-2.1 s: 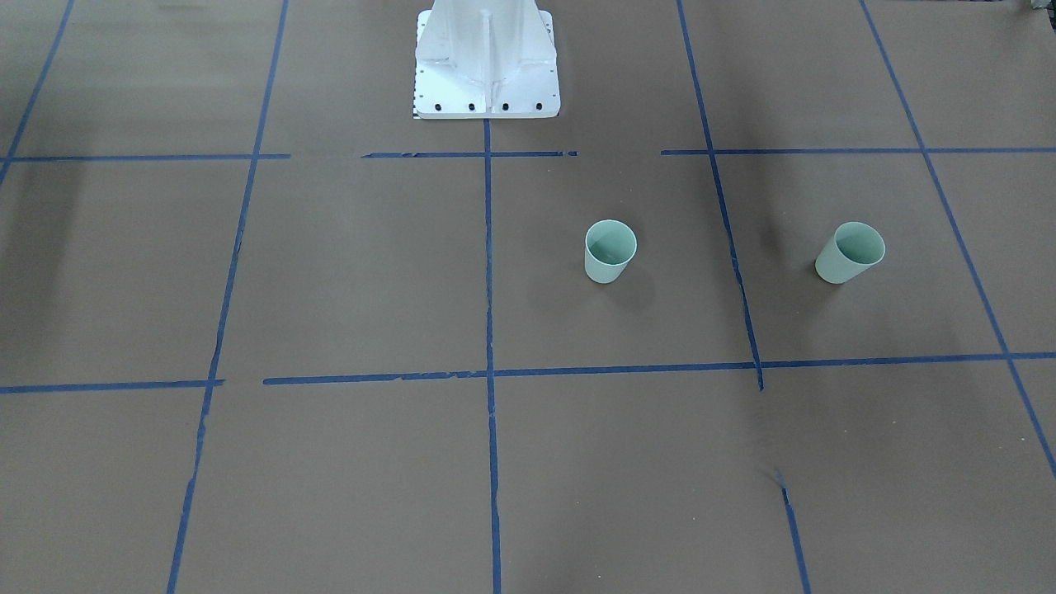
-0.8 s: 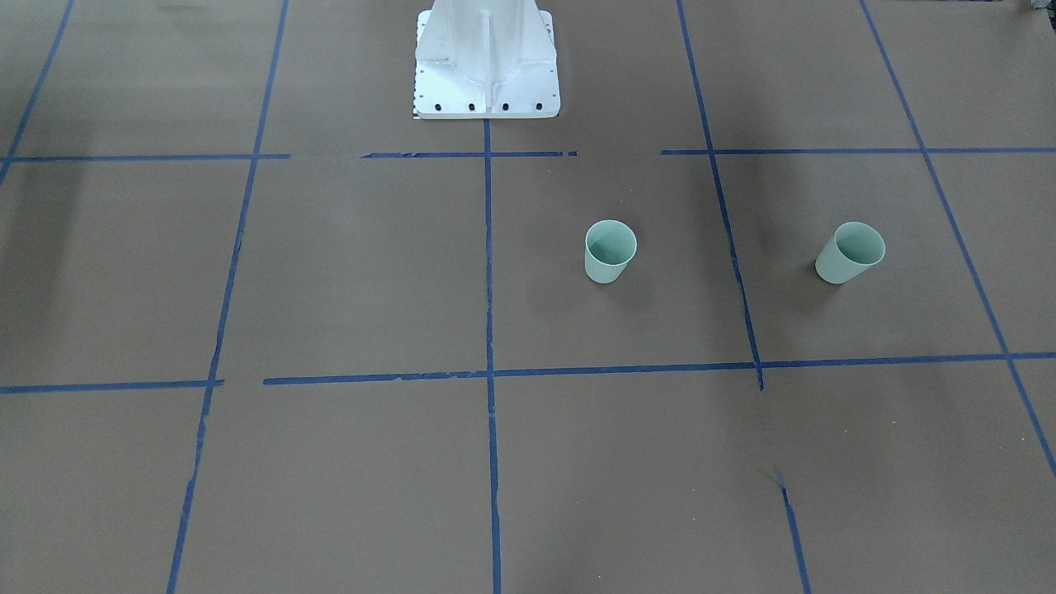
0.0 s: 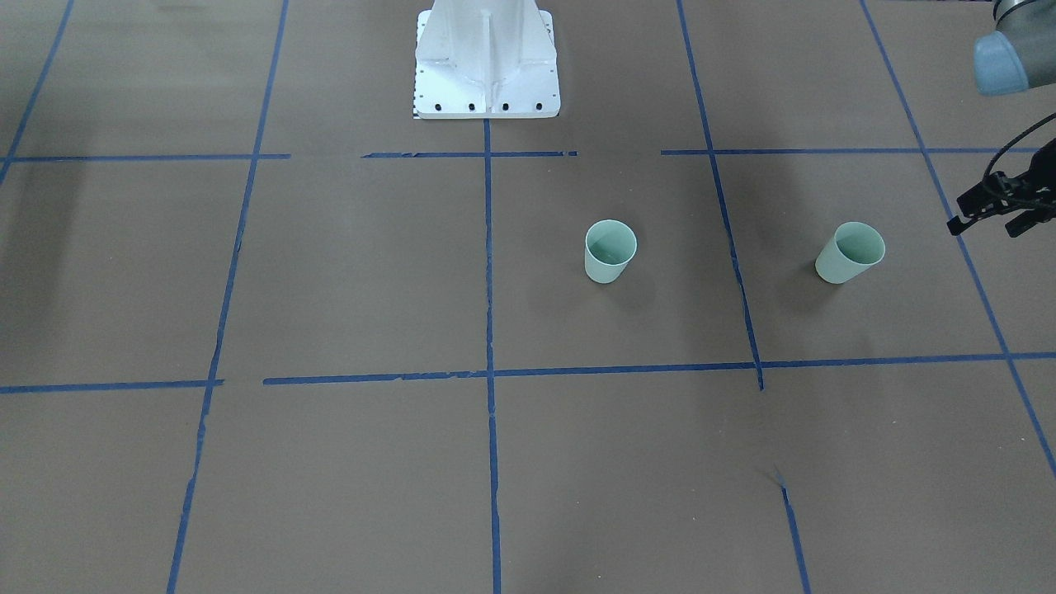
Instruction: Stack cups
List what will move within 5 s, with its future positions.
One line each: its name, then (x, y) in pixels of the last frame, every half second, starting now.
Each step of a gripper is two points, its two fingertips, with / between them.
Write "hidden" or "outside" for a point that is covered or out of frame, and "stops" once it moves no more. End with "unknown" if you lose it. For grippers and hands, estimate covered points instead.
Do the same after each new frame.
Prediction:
mint green cup: (850, 252) (850, 252) (850, 252) (849, 252) (842, 247) (811, 231) (722, 235) (662, 236) (645, 233) (628, 229) (618, 235)
robot's left gripper: (1007, 233)/(953, 229) (949, 246)/(896, 248) (914, 245)/(865, 246) (874, 245)/(872, 245) (871, 242)/(870, 242) (839, 225)/(838, 225) (755, 233)/(753, 233) (669, 218)/(668, 218) (652, 215)/(651, 215) stops

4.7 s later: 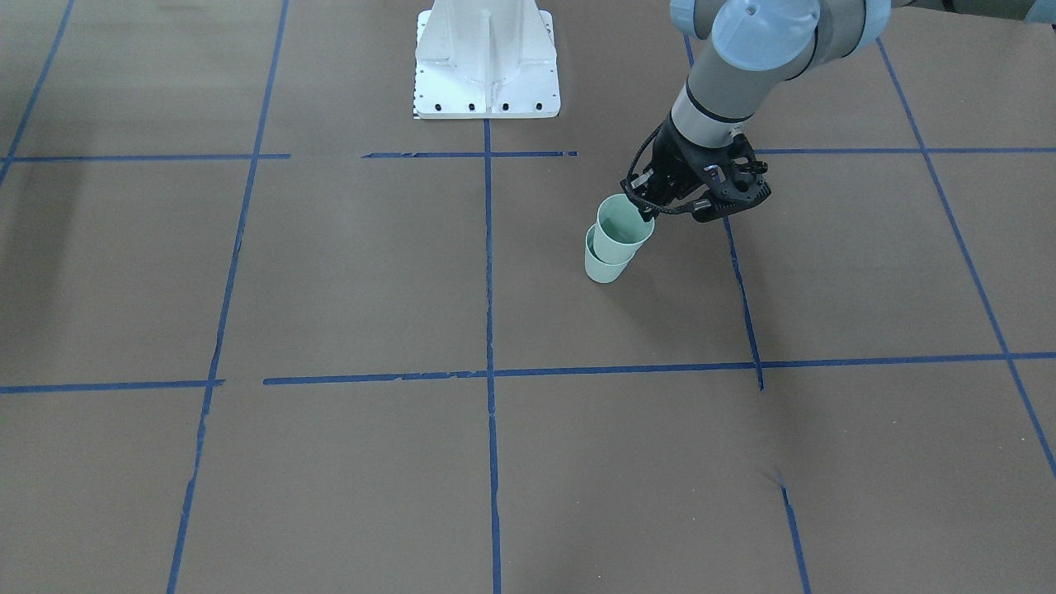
robot's left gripper: (647, 214)/(646, 214) (647, 214)/(645, 215) (674, 203)/(628, 216) (757, 211)/(697, 217) (1004, 220)/(935, 216) outside outside stops

